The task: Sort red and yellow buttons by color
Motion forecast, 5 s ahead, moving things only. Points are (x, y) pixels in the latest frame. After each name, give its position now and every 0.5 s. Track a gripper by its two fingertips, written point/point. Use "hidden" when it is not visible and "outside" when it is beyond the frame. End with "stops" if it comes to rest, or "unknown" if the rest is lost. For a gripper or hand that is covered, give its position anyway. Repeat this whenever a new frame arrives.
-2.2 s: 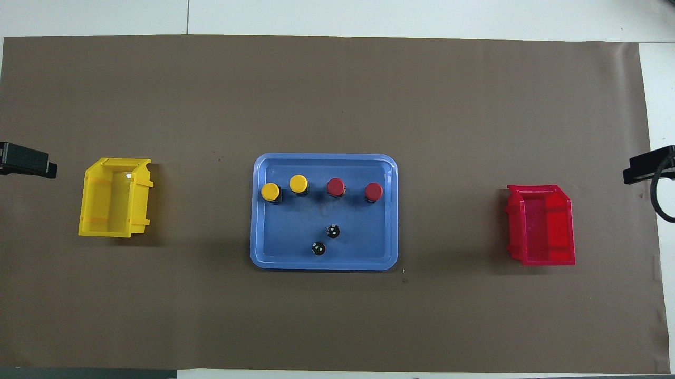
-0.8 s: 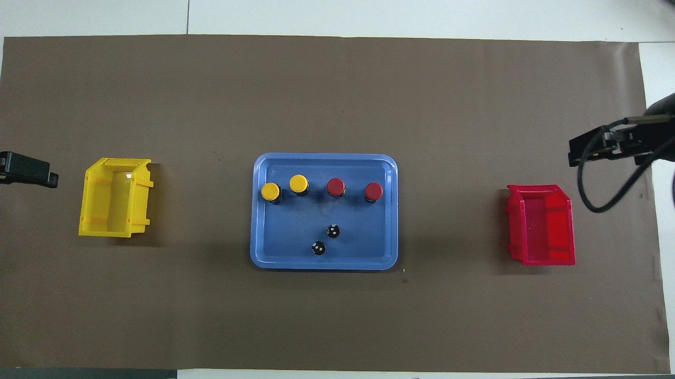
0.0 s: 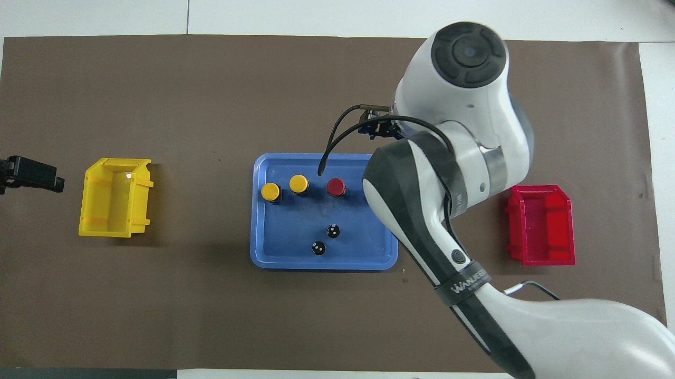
yellow button: (271, 193) (271, 193) (271, 193) (271, 193) (271, 193) (271, 193) (271, 193) (271, 193) (217, 193) (150, 193) (90, 195)
red button: hidden hidden (373, 193) hidden hidden (496, 197) (553, 221) (548, 235) (544, 239) stops
robot's left gripper: (57, 184)/(2, 187) (149, 179)/(97, 184) (234, 182)/(189, 190) (270, 184)/(230, 191) (285, 187)/(250, 194) (282, 189)/(257, 194) (281, 184)/(258, 189) (278, 186)/(261, 190) (267, 189)/(249, 193) (146, 182)/(125, 184) (91, 187)/(71, 189)
robot's right gripper: (417, 143)/(372, 136) (396, 172)/(357, 166) (388, 186)/(356, 182) (385, 193)/(366, 190) (392, 189)/(374, 187) (515, 194)/(494, 194) (577, 218)/(557, 221) (566, 232)/(548, 234) (556, 236)/(538, 239) (553, 240)/(536, 243) (558, 237)/(535, 241)

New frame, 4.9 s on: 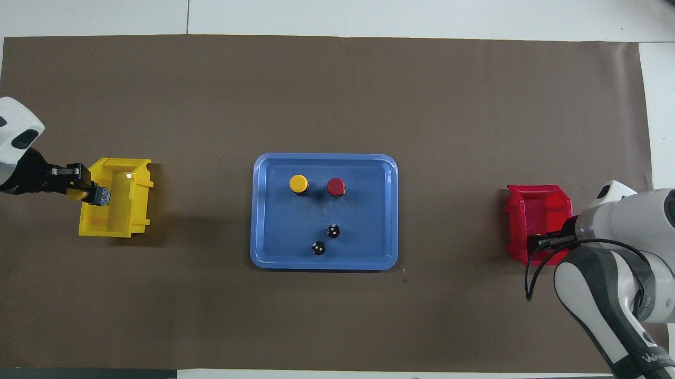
yellow button: (88, 194) (103, 204) (110, 211) (111, 211) (111, 211) (111, 211) hidden hidden (111, 211) stops
red button: (335, 187) (335, 187) (335, 187) (335, 187) hidden hidden hidden hidden hidden (541, 186) (554, 198)
robot's left gripper: (89, 186)/(68, 188) (103, 198)/(85, 200) (115, 203)/(98, 205) (116, 204)/(98, 206) (115, 196)/(86, 199) (137, 178)/(97, 183) (215, 174)/(172, 182) (251, 164)/(209, 173) (268, 162)/(227, 171) (312, 183)/(274, 191) (315, 175)/(281, 184)
robot's right gripper: (557, 239)/(534, 243) (570, 211)/(543, 217) (467, 167)/(419, 168) (368, 167)/(325, 163) (358, 172)/(320, 169) (354, 179)/(321, 177) (348, 187)/(322, 186) (342, 188)/(325, 188) (407, 163)/(389, 162) (562, 190)/(543, 192) (564, 200)/(547, 202)

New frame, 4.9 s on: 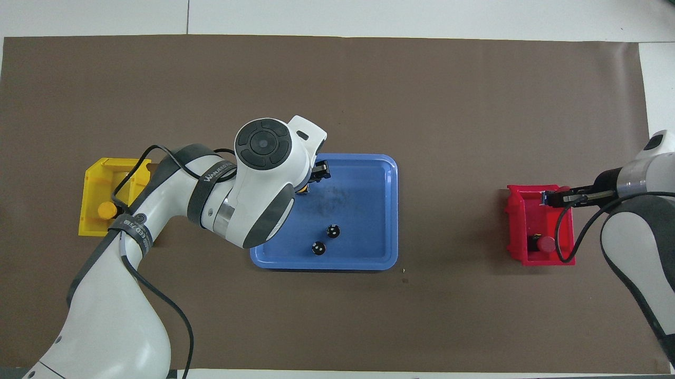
yellow button: (299, 185) (299, 185) (292, 181) (235, 155) (141, 138) (91, 147) (101, 171) (109, 176) stops
red button: (555, 197) (547, 202) (541, 208) stops
robot's left gripper: (315, 176)/(280, 185) (311, 177)/(284, 183) (302, 178)/(285, 182) (239, 144)/(221, 148) (146, 129)/(127, 131) (88, 139)/(69, 139) (104, 170)/(86, 169) (110, 170)/(92, 169) (114, 171)/(97, 171) (117, 170)/(89, 169) (97, 164)/(59, 163)
robot's right gripper: (567, 198)/(550, 200) (561, 202)/(544, 204) (553, 207)/(537, 209) (547, 208)/(532, 210) (546, 211)/(531, 213) (552, 210)/(530, 213) (557, 203)/(531, 208) (572, 188)/(541, 196) (641, 182)/(592, 190) outside/(647, 172) outside/(626, 173)

